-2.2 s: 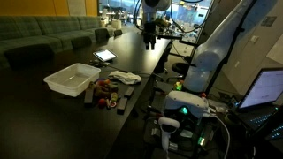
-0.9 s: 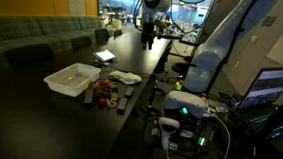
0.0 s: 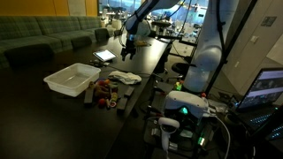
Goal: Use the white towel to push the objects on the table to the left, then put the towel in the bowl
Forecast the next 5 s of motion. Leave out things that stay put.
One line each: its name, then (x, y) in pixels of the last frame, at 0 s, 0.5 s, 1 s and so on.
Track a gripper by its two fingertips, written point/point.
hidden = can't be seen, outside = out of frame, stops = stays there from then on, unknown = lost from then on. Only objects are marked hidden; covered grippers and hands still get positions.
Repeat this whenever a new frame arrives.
white towel: (125, 78) (125, 78) (125, 78) (125, 78) (126, 78) (129, 78) (133, 77) (136, 78) (138, 82) (138, 88) (135, 95)
gray block eraser: (122, 106) (122, 106) (122, 106) (122, 106) (122, 106) (122, 106) (122, 106) (122, 106) (122, 106) (122, 106) (119, 111)
gray block eraser: (129, 92) (129, 92) (129, 92) (129, 92) (129, 92) (129, 92) (129, 92) (129, 92) (129, 92) (128, 94) (125, 98)
gripper: (131, 59)/(124, 60) (127, 68)/(120, 70) (128, 72)/(122, 74) (127, 76)/(121, 78) (128, 78)/(122, 79) (127, 79)/(124, 80) (130, 78)/(129, 78) (137, 78)/(136, 78) (142, 83)/(141, 83) (142, 88)/(142, 88) (137, 93)/(136, 93)

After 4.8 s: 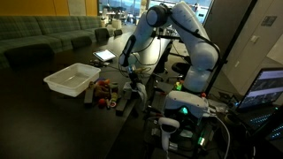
white towel: (137, 92) (132, 99) (127, 108) (119, 117) (111, 118) (105, 117) (104, 107) (115, 92) (126, 84) stops
gray block eraser: (121, 107) (117, 117) (113, 128) (113, 133) (111, 134) stops
gray block eraser: (127, 95) (121, 103) (114, 111) (102, 118) (91, 120) (86, 121) stops
gray block eraser: (89, 97) (89, 97) (88, 97) (82, 97) (80, 97) stops
brown plush toy: (101, 91) (101, 91) (99, 91) (95, 91) (93, 91) stops
small red toy fruit: (102, 102) (102, 102) (97, 102) (89, 101) (85, 100) (83, 98) stops
gripper: (140, 91)/(139, 91) (133, 97)/(132, 98) (127, 106)/(126, 106) (114, 116)/(112, 116) (99, 116)/(97, 116) (91, 113)/(89, 113) (93, 99)/(91, 99) (113, 83)/(112, 83) (125, 76)/(124, 76) (123, 78)/(122, 78) (122, 82)/(121, 82)

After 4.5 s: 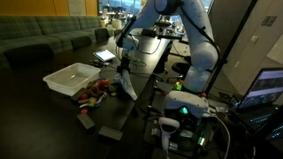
white towel: (126, 84) (126, 86) (126, 87) (126, 88) (122, 92) (117, 98) (113, 100) (111, 101) (115, 97) (122, 96) (126, 101)
gray block eraser: (79, 95) (79, 95) (79, 95) (78, 96) (74, 98) (65, 100) (60, 102) (57, 103) stops
brown plush toy: (93, 90) (93, 90) (93, 90) (93, 90) (89, 91) (81, 95) (77, 97) (75, 98) stops
small red toy fruit: (84, 97) (84, 97) (84, 97) (83, 97) (80, 100) (72, 105) (66, 107) (62, 108) stops
red plush radish with green leaves: (106, 86) (106, 86) (106, 87) (105, 87) (100, 89) (93, 94) (88, 98) (85, 101) stops
gripper: (123, 78)/(122, 78) (122, 82)/(121, 82) (123, 82)/(122, 83) (120, 86)/(119, 87) (114, 92)/(113, 92) (107, 99)/(105, 99) (100, 104)/(98, 104) (100, 104)/(99, 105) (113, 93)/(112, 93) (127, 90)/(127, 90) (134, 96)/(134, 96)

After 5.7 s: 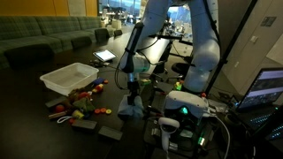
white towel: (131, 108) (132, 117) (132, 126) (127, 133) (119, 138) (110, 144) (102, 148) (95, 147) (99, 133) (110, 112) (117, 91)
gray block eraser: (111, 133) (111, 133) (110, 135) (107, 136) (103, 138) (100, 139) (96, 141) stops
gripper: (134, 108)/(134, 108) (136, 118)/(136, 118) (137, 127)/(137, 127) (132, 134)/(132, 134) (121, 142)/(121, 142) (110, 149)/(110, 149) (102, 153)/(102, 153) (91, 156)/(91, 156) (104, 134)/(104, 134) (112, 108)/(112, 108) (118, 86)/(118, 86)

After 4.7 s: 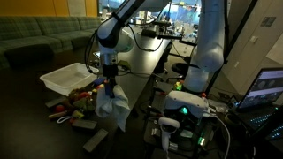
white towel: (113, 105) (119, 85) (115, 76) (113, 76) (111, 77) (112, 78) (113, 80) (113, 81) (113, 83) (110, 85) (104, 89)
white plastic tub: (69, 79) (69, 79) (69, 79) (69, 79) (69, 79) (69, 79) (69, 79) (69, 79) (67, 79) (63, 80) (59, 81)
brown plush toy: (74, 99) (74, 99) (74, 99) (74, 99) (74, 99) (74, 99) (74, 99) (74, 99) (74, 99) (74, 99) (69, 103)
red plush radish with green leaves: (84, 102) (84, 102) (84, 102) (84, 102) (84, 102) (84, 102) (84, 102) (84, 102) (84, 102) (84, 102) (78, 109)
blue sponge: (98, 82) (98, 82) (98, 82) (98, 82) (98, 82) (98, 82) (98, 82) (98, 84) (97, 87) (95, 93) (95, 101)
gripper: (113, 101)/(113, 101) (119, 80)/(119, 80) (113, 72)/(113, 72) (108, 71)/(108, 71) (107, 72)/(107, 72) (105, 78)/(105, 78) (105, 79)/(105, 79) (105, 82)/(104, 82) (104, 84)/(104, 84) (100, 90)/(100, 90) (94, 97)/(94, 97)

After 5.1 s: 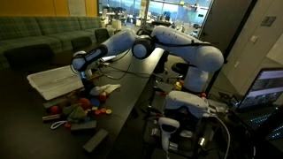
white towel: (103, 90) (97, 96) (89, 104) (82, 111) (75, 112) (72, 100) (88, 82) (103, 78) (111, 82) (112, 89) (108, 101)
gray block eraser: (84, 127) (84, 129) (82, 135) (80, 142) (80, 145) stops
gray block eraser: (54, 103) (47, 106) (41, 108) stops
brown plush toy: (69, 104) (56, 114) (41, 126) (31, 137) (27, 141) stops
small red toy fruit: (54, 110) (42, 117) (36, 119) (36, 121) (31, 124) (28, 126) stops
red plush radish with green leaves: (77, 110) (73, 118) (65, 129) (59, 139) (57, 144) stops
blue sponge: (95, 102) (95, 111) (91, 118) (89, 123) (87, 124) stops
gripper: (94, 98)/(94, 98) (88, 107)/(88, 107) (77, 116)/(77, 116) (68, 126)/(68, 126) (59, 122)/(59, 122) (66, 97)/(66, 97) (85, 76)/(85, 76) (101, 71)/(101, 71) (112, 77)/(112, 77) (115, 91)/(115, 91) (110, 103)/(110, 103)

